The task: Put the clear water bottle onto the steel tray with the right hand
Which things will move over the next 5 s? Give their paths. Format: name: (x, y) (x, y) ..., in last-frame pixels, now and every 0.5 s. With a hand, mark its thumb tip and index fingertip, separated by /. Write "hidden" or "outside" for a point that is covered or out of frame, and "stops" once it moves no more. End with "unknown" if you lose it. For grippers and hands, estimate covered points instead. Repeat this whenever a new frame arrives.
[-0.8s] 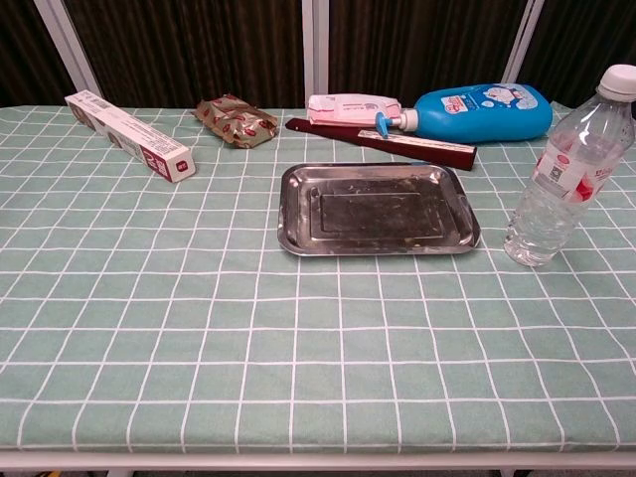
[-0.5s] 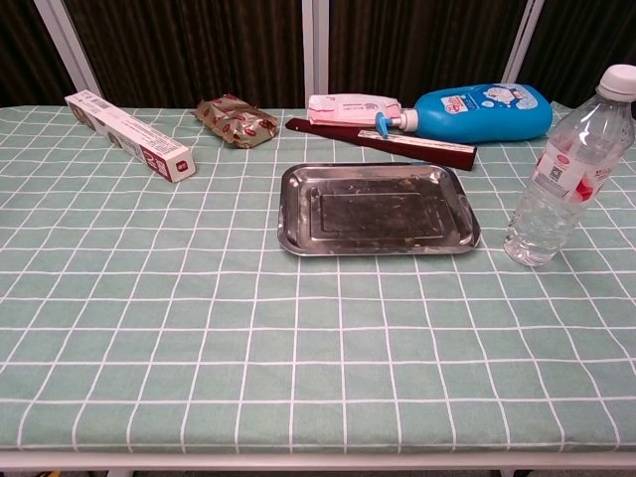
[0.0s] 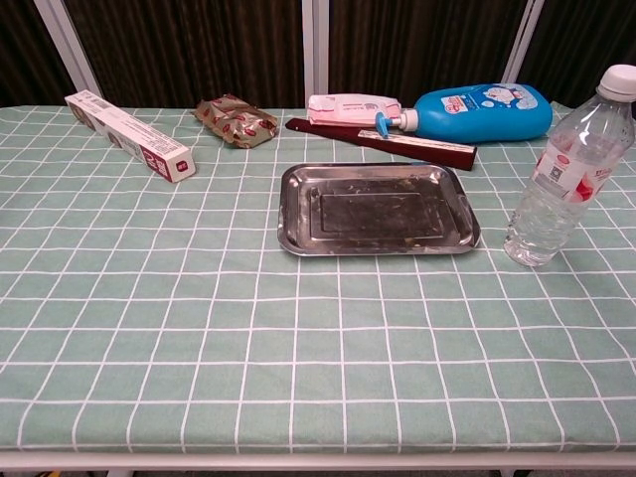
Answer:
clear water bottle: (570, 171) (570, 171) (570, 171) (567, 170) (564, 167) (561, 164) (567, 130) (593, 106) (579, 54) (575, 57) (579, 130)
right robot hand: outside outside (579, 228)/(598, 134) (535, 216)/(551, 121) (518, 207)/(538, 130) (516, 200)/(539, 139) (519, 166)/(544, 109) (541, 146)/(566, 87) (530, 87)/(555, 34) (524, 94)/(550, 39) (529, 165)/(555, 106)

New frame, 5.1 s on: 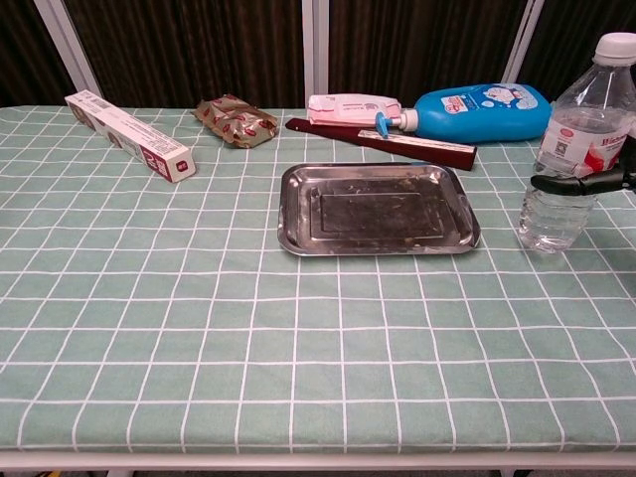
clear water bottle: (579, 147) (568, 113) (548, 98) (502, 104) (613, 58) (471, 105) (408, 123) (397, 139) stops
right robot hand: (531, 181)/(556, 121) (517, 149)/(544, 91) (497, 134)/(524, 78) (452, 140)/(478, 84) (562, 93)/(588, 40) (427, 137)/(450, 82) (371, 156)/(391, 101) (361, 180)/(380, 116) (374, 193)/(380, 107) (521, 180)/(517, 70) outside

